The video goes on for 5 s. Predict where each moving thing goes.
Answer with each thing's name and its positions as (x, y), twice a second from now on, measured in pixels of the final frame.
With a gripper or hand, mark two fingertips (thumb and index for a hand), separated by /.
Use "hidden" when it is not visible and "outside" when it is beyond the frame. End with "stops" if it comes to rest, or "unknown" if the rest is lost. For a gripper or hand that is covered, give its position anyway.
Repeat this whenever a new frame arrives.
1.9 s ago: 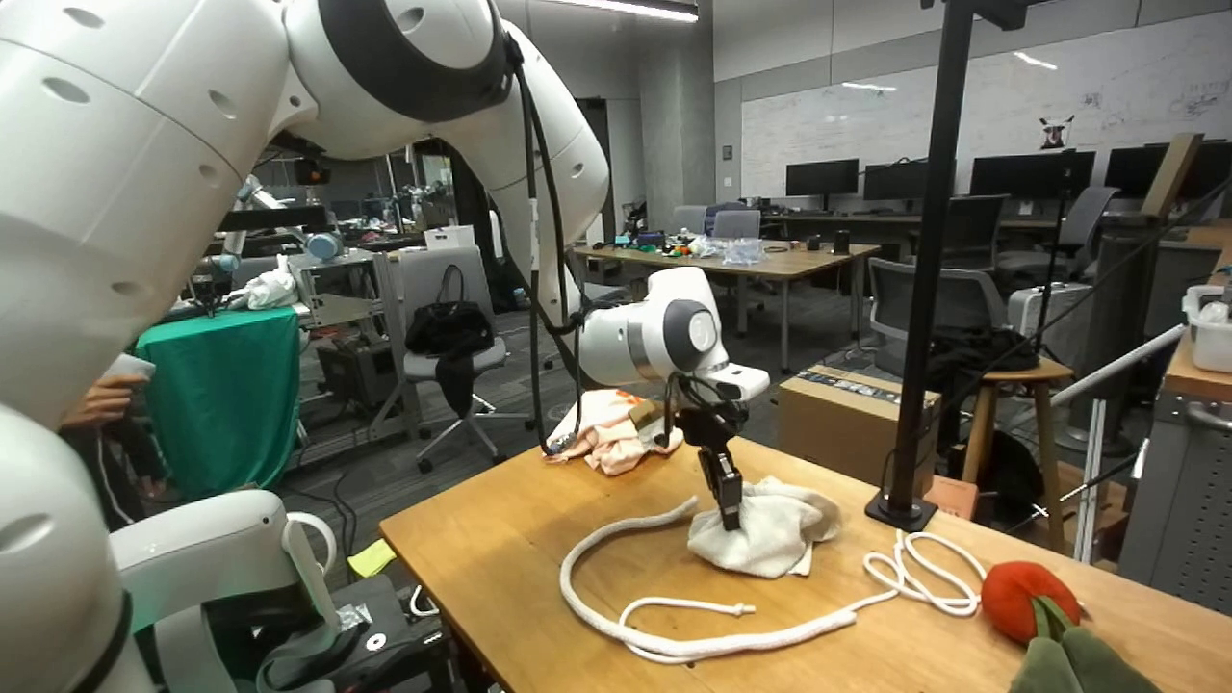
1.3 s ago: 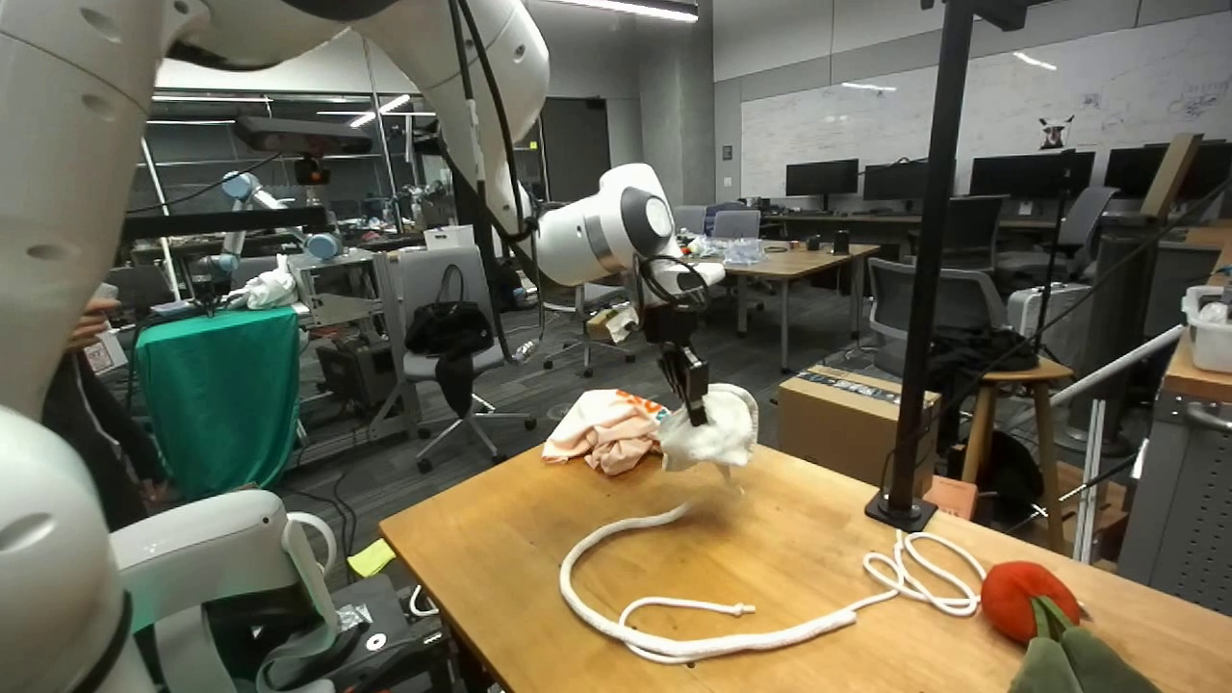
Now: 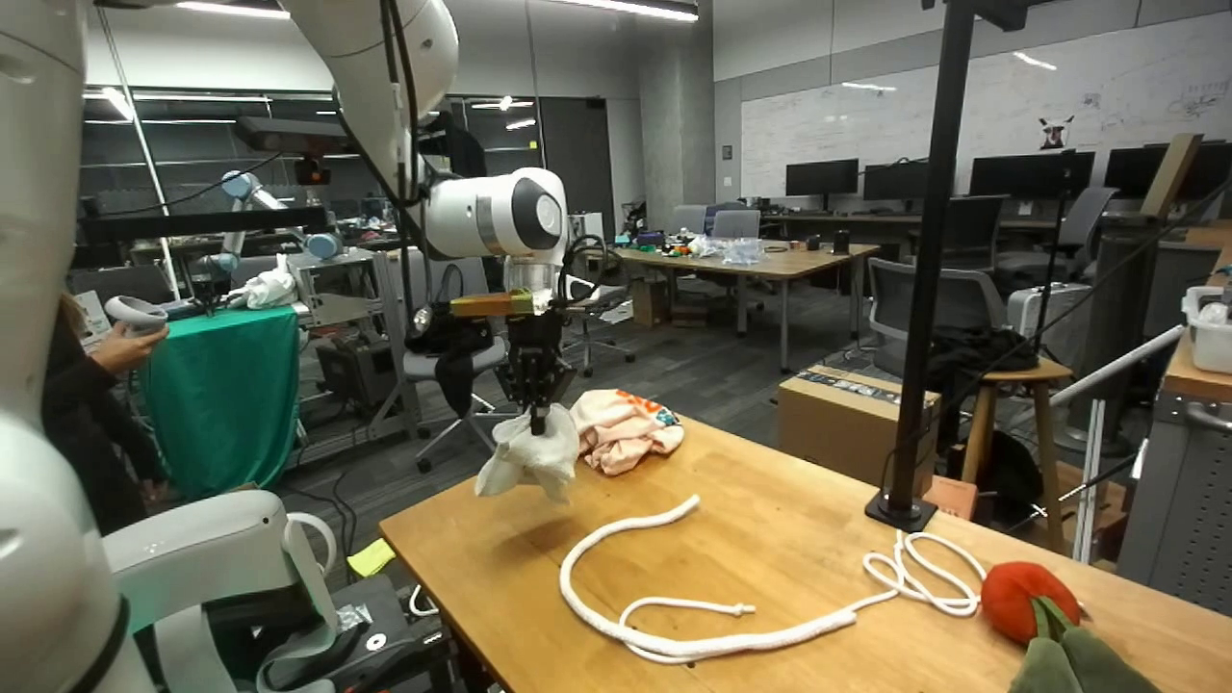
white cloth: (529, 454) (488, 487) (468, 491) (466, 506) (464, 522) stops
white VR controller: (135, 320) (141, 326) (142, 333) (137, 342) (132, 351) (122, 365) (111, 379) (106, 385) (105, 389) stops
human hand on the left: (127, 323)/(166, 331) (131, 332)/(170, 341) (133, 341)/(171, 348) (127, 349)/(174, 351) (122, 357)/(177, 354) (117, 370)/(165, 365) (112, 383)/(150, 378) (107, 391)/(144, 386) (107, 396)/(144, 392) stops
gripper: (540, 431)/(534, 431) (489, 470)/(483, 468) (461, 473)/(456, 470) (468, 469)/(461, 465) (496, 478)/(464, 458) (565, 485)/(522, 463) (611, 498)/(572, 478) (619, 516)/(583, 494) (617, 525)/(584, 502) (615, 530)/(584, 506) (607, 536)/(590, 521)

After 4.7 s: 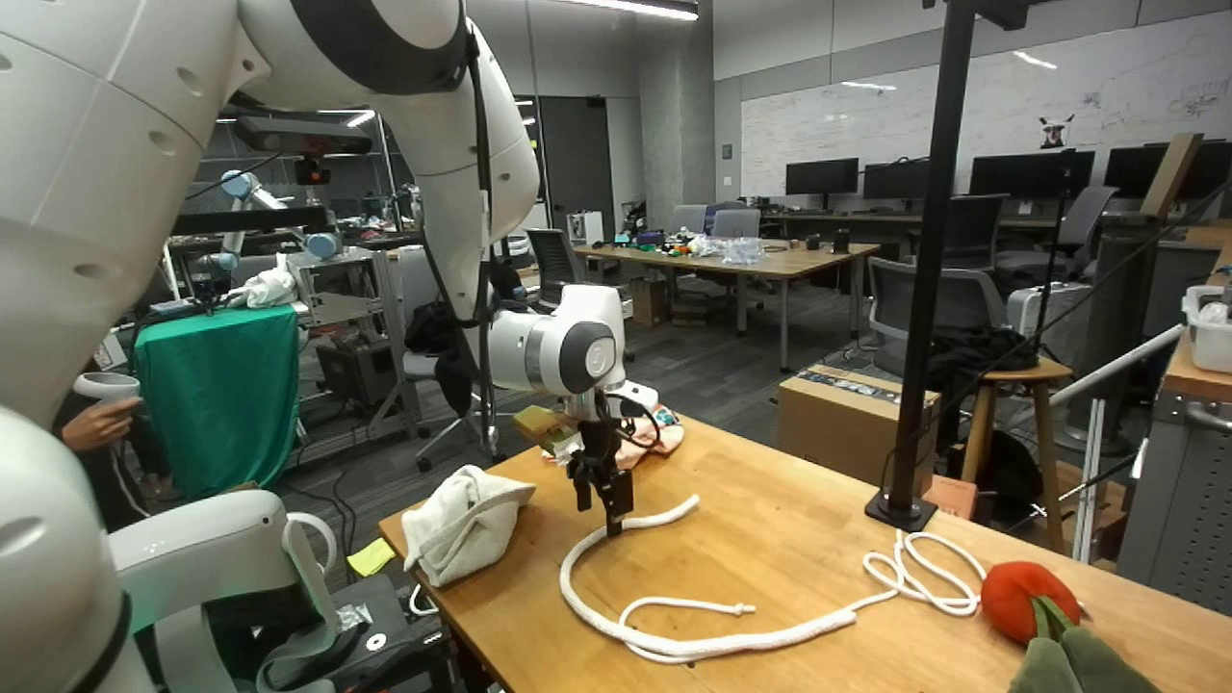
thick white rope: (678, 593) (678, 593) (678, 593) (680, 592) (685, 588) (692, 580) (703, 565) (714, 558) stops
white VR controller: (106, 395) (106, 396) (116, 410) (132, 420) (157, 420) (183, 411) (203, 400) (199, 424) (182, 428) (135, 424) (93, 431)
human hand on the left: (106, 402)/(142, 400) (106, 404)/(142, 400) (114, 418)/(150, 416) (128, 428)/(164, 427) (153, 429)/(187, 427) (180, 420)/(212, 418) (201, 408)/(231, 405) (193, 432)/(222, 432) (175, 437)/(203, 436) (128, 433)/(152, 432) outside
gripper: (614, 533)/(585, 509) (605, 535)/(592, 524) (600, 532)/(597, 530) (600, 533)/(598, 531) (608, 529)/(606, 526) (635, 511)/(634, 509) (644, 482)/(643, 480) (689, 470)/(687, 468) (733, 497)/(732, 495) (754, 487)/(752, 485) (787, 517)/(773, 499)

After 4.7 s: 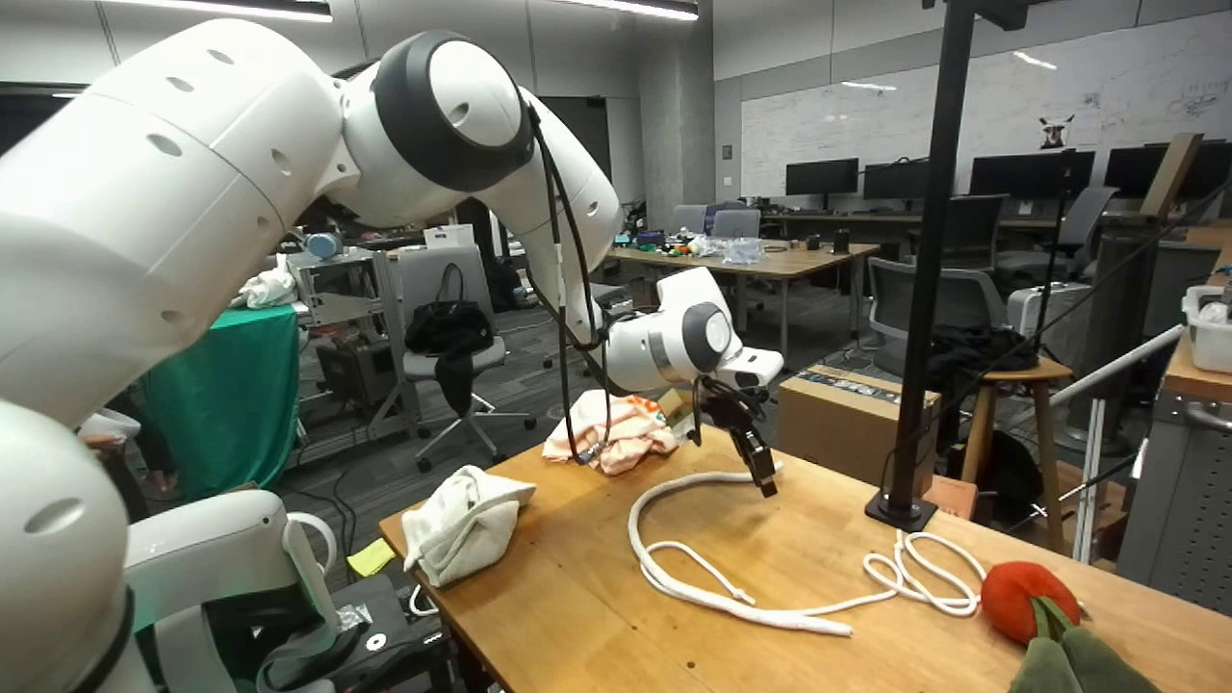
white VR controller: (108, 431) (81, 431) hidden hidden hidden hidden hidden hidden hidden hidden hidden
gripper: (771, 493)/(763, 484) (791, 539)/(776, 514) (781, 573)/(772, 542) (778, 609)/(779, 570) (761, 654)/(771, 606) (740, 660)/(756, 609) (740, 667)/(758, 614) (749, 667)/(769, 612) (768, 641)/(786, 586) (773, 654)/(793, 597) (779, 667)/(799, 609)

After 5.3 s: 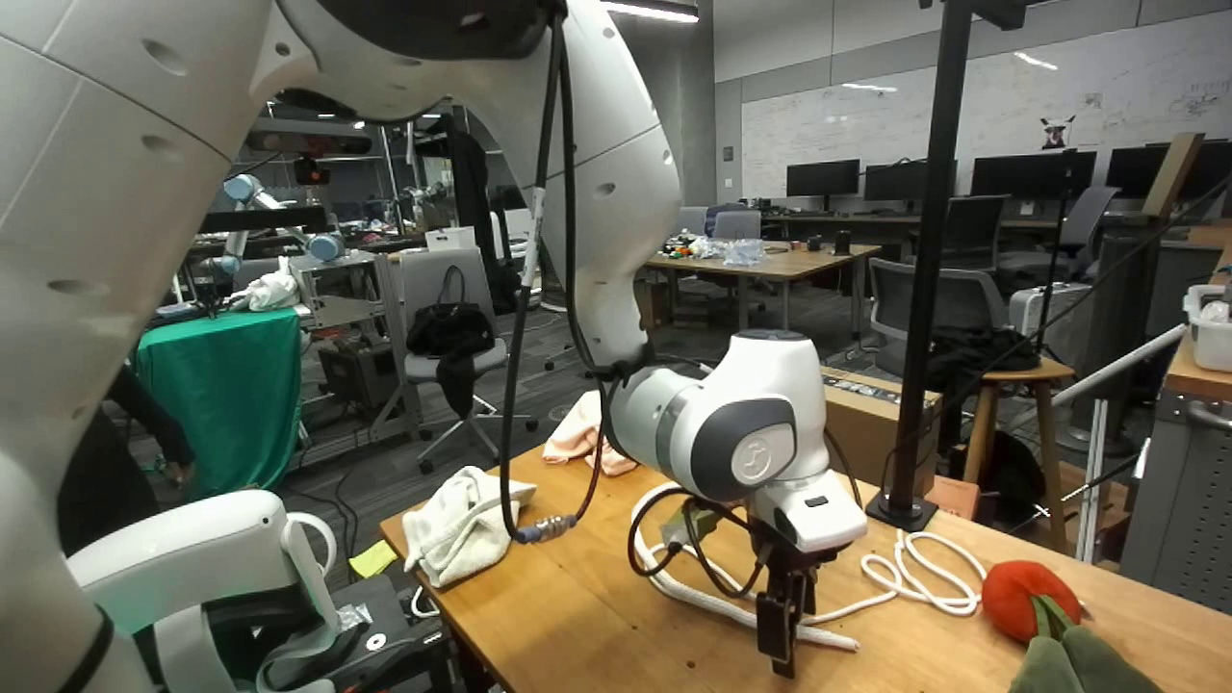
thick white rope: (720, 564) (722, 565) (727, 567) (728, 569) (723, 573) (713, 580) (693, 585) (669, 587) stops
thin white cord: (835, 581) (836, 583) (838, 586) (838, 588) (835, 591) (828, 595) (809, 600) (783, 597) stops
human hand on the right: (171, 475)/(181, 487) (172, 475)/(182, 487) (174, 476)/(184, 488) (176, 478)/(187, 490) (177, 482)/(188, 492) (179, 487)/(191, 497) (181, 494)/(195, 501) (183, 499)/(196, 506) (181, 499)/(194, 506) (174, 493)/(187, 501) (170, 485)/(182, 495)
gripper: (785, 671)/(804, 613) (795, 686)/(814, 626) outside/(824, 636) outside/(830, 641) outside/(820, 654) outside/(800, 662) outside/(764, 673) outside/(703, 646) (626, 675)/(656, 621) (643, 657)/(663, 602) (686, 622)/(692, 570)

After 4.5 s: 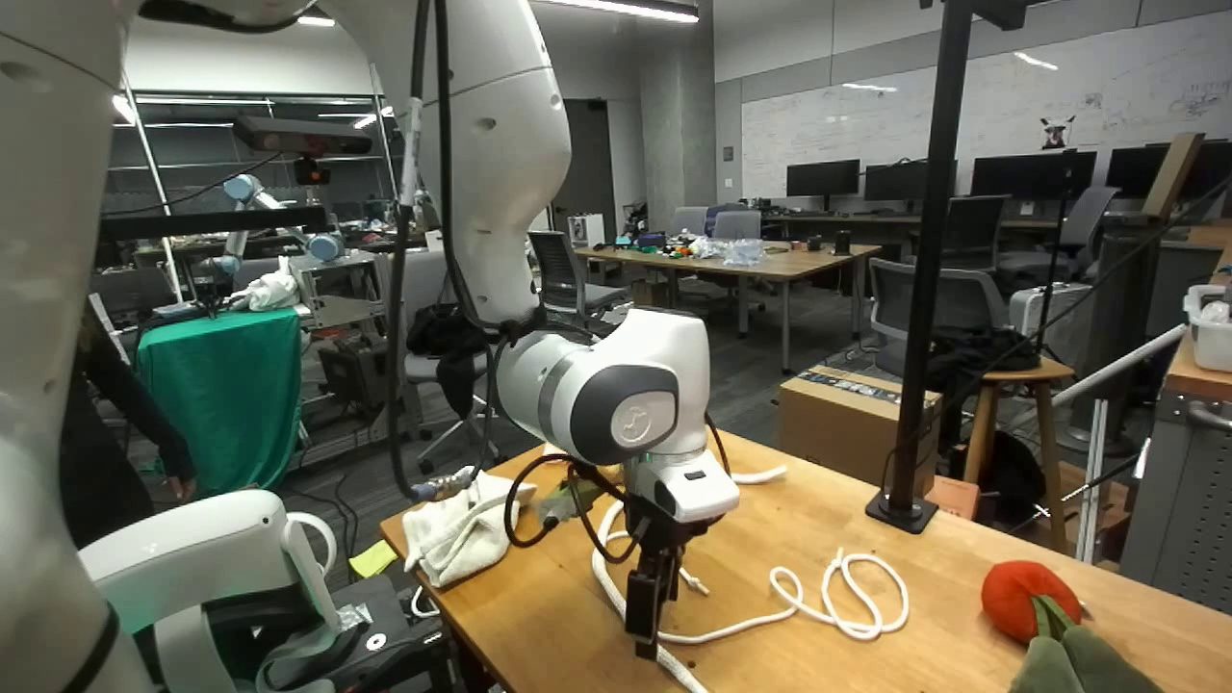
thin white cord: (774, 595) (774, 595) (774, 595) (774, 595) (774, 595) (774, 595) (774, 594) (775, 591) (776, 588) (777, 578) (788, 565)
gripper: (646, 654)/(666, 600) (687, 621)/(693, 569) (709, 643)/(705, 585) (725, 670)/(717, 606) (725, 677)/(715, 611) (725, 678)/(714, 613) (722, 653)/(716, 623) (718, 639)/(716, 630) (726, 624)/(724, 616) (750, 564)/(747, 556) (793, 524)/(790, 518)

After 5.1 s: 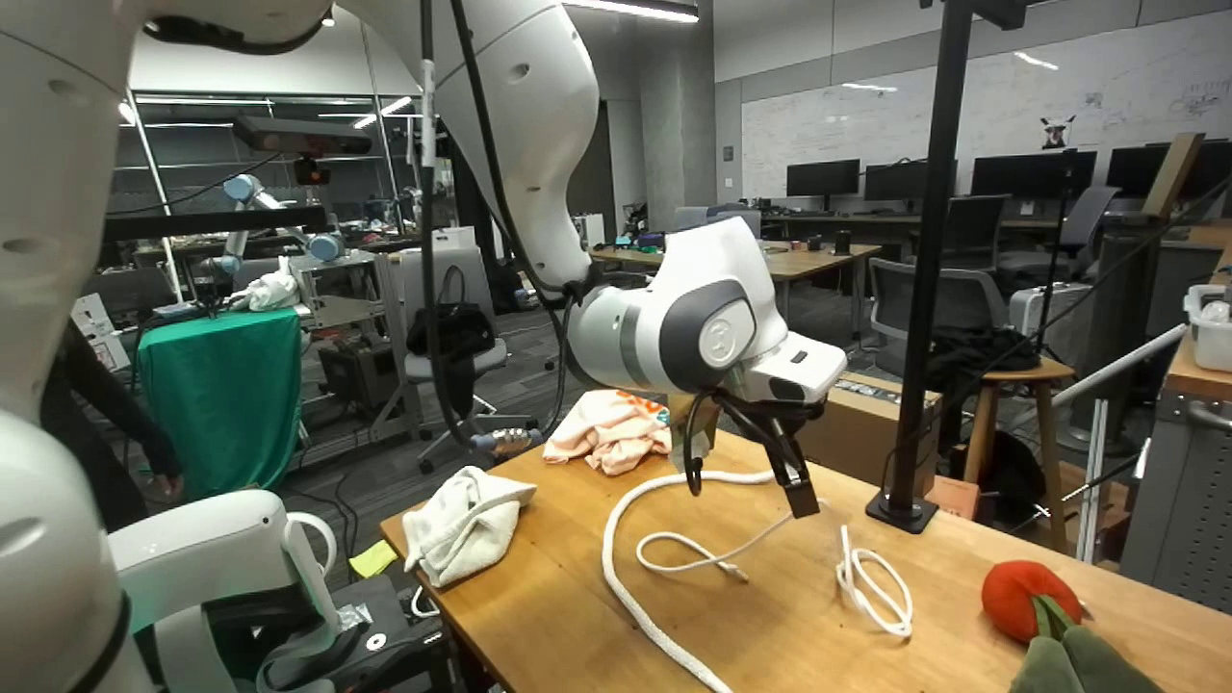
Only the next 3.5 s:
thin white cord: (791, 562) (803, 553) (814, 545) (816, 565) (818, 587) stops
gripper: (806, 516)/(803, 509) (831, 479)/(828, 473) (827, 475)/(825, 469) (843, 509)/(842, 503) (834, 540)/(832, 515) (774, 514)/(764, 481) (657, 438)/(638, 419) (584, 379)/(544, 365)

